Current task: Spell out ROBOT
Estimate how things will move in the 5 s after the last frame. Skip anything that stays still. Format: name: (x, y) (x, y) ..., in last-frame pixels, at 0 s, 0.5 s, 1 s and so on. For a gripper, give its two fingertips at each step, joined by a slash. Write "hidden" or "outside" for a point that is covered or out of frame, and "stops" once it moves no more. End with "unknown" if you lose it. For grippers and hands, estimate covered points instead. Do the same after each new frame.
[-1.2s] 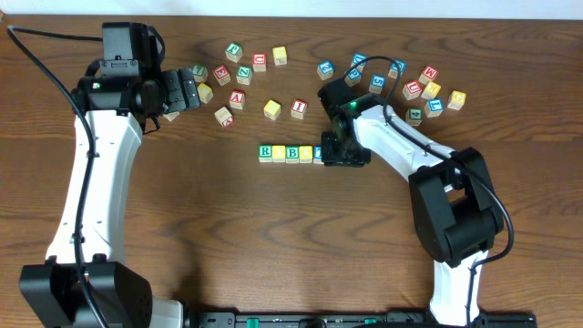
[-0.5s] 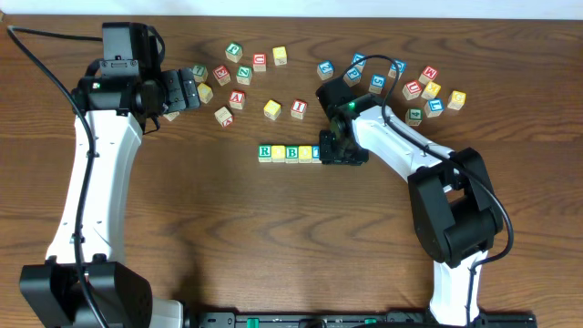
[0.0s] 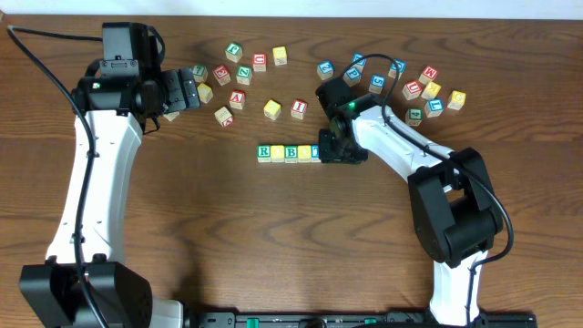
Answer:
robot's left gripper: (142, 100)/(189, 90) (142, 100)/(189, 90) (142, 100)/(189, 90) (142, 100)/(189, 90) (142, 100)/(189, 90) (142, 100)/(189, 90) (142, 100)/(189, 90) (142, 100)/(189, 90) (142, 100)/(189, 90) (142, 100)/(189, 90) (129, 91)/(179, 81)
robot's right gripper: (327, 156)/(342, 157) (328, 158)/(344, 159) (340, 122)/(362, 123) (402, 95)/(457, 103) (451, 109)/(516, 121) (471, 98)/(532, 109) (455, 169)/(508, 178) (440, 182)/(489, 190) stops

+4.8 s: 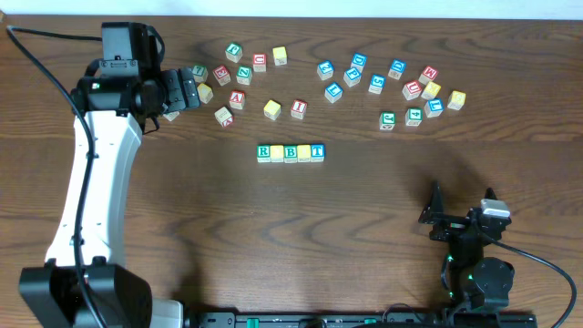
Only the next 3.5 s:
robot's left gripper: (142, 99)/(188, 89) (108, 91)/(162, 78) (127, 165)/(179, 159) (135, 187)/(186, 183) stops

